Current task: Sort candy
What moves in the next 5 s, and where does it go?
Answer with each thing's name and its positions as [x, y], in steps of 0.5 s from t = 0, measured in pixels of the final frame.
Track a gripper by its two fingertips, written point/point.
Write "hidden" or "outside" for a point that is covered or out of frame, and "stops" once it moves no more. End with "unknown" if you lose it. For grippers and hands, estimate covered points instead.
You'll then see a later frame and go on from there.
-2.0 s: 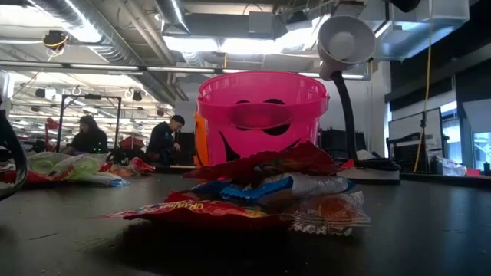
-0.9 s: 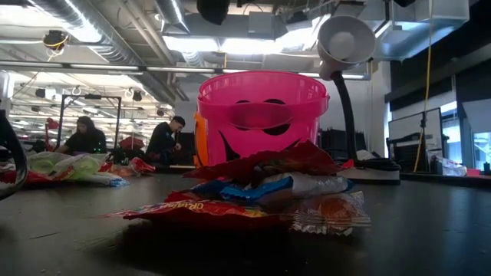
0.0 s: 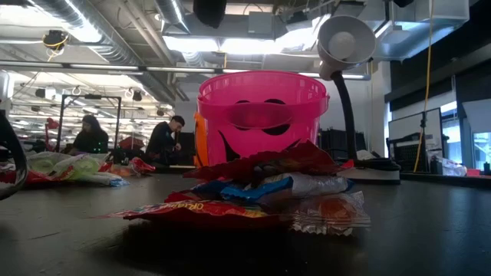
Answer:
white and blue candy bar: [100, 179] [100, 179] [100, 179] [100, 179] [100, 179] [100, 179] [100, 179] [100, 179] [97, 180] [100, 180] [119, 180]
black robot gripper: outside outside outside outside outside [132, 52]/[136, 48] [112, 104]/[117, 101] [100, 152]/[107, 150] [92, 172]/[101, 168] [95, 176]/[101, 173] outside

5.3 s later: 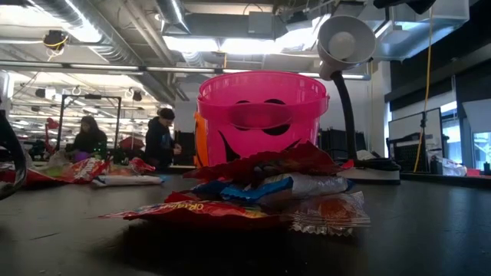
orange candy in clear wrapper: [122, 170] [122, 170] [122, 170] [122, 170] [122, 170] [122, 170] [122, 170] [122, 170] [126, 159] [179, 51] [235, 15]
black robot gripper: outside outside outside [253, 56]/[248, 54] [202, 46]/[196, 44] [142, 115]/[141, 111] [125, 158]/[124, 154] [121, 173]/[122, 170] [123, 163]/[124, 160] [176, 56]/[174, 54] [238, 18]/[234, 17]

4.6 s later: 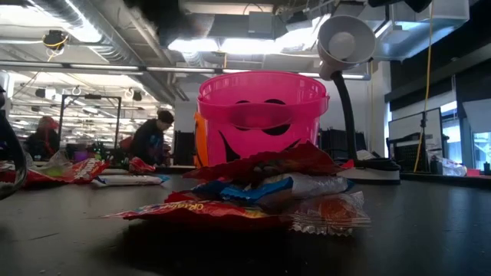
orange candy in clear wrapper: [192, 25] [245, 13] hidden hidden hidden hidden hidden hidden hidden hidden hidden
white and blue candy bar: [130, 180] [130, 180] [130, 180] [130, 180] [130, 180] [126, 180] [135, 172] [142, 165] hidden hidden hidden
black robot gripper: [189, 30]/[186, 28] [250, 15]/[245, 14] [246, 30]/[239, 30] [209, 22]/[201, 20] [161, 135]/[158, 128] [147, 187]/[145, 182] [154, 167]/[154, 163] [160, 151]/[161, 148] outside outside outside

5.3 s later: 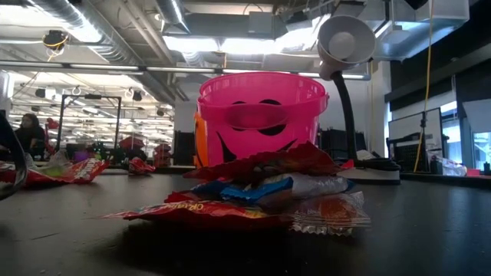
brown candy bar: [111, 171] [111, 171] [111, 171] [111, 171] [111, 171] [114, 133] [119, 70] [124, 6] hidden hidden hidden
black robot gripper: outside [143, 83]/[143, 78] [126, 148]/[127, 144] [104, 173]/[108, 169] [102, 174]/[105, 171] [104, 135]/[106, 132] [109, 69]/[109, 67] [114, 3]/[111, 2] outside outside outside

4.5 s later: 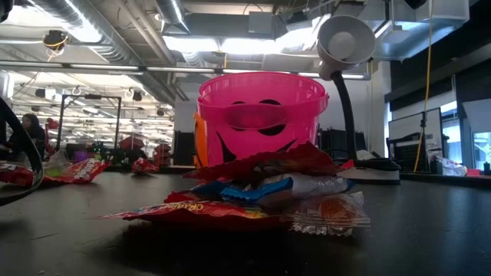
red Skittles packet: [83, 171] [83, 171] [83, 171] [83, 171] [83, 171] [83, 172] [113, 141] [182, 79] [229, 44] hidden hidden
black robot gripper: outside outside [123, 31]/[126, 28] [119, 93]/[122, 90] [98, 152]/[105, 150] [92, 169]/[99, 168] [122, 138]/[125, 137] [185, 75]/[186, 73] [229, 52]/[227, 50] [229, 103]/[227, 100] [230, 105]/[226, 102]

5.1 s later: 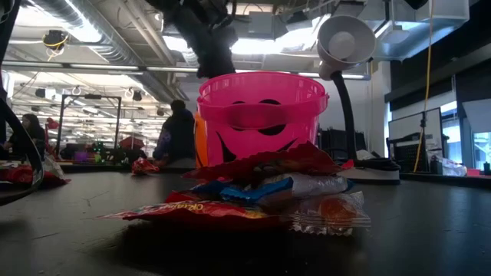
small red wrapped candy: [144, 166] [144, 166] [144, 166] [144, 166] [144, 166] [139, 167] [135, 162] [162, 100] [197, 25] [228, 10] [245, 8]
black robot gripper: [230, 103]/[226, 100] [210, 77]/[210, 73] [176, 89]/[181, 86] [144, 138]/[153, 136] [138, 157]/[153, 156] [134, 167]/[143, 167] [132, 161]/[138, 161] [160, 99]/[162, 98] [195, 24]/[194, 22] [225, 9]/[222, 7] [236, 43]/[233, 41]

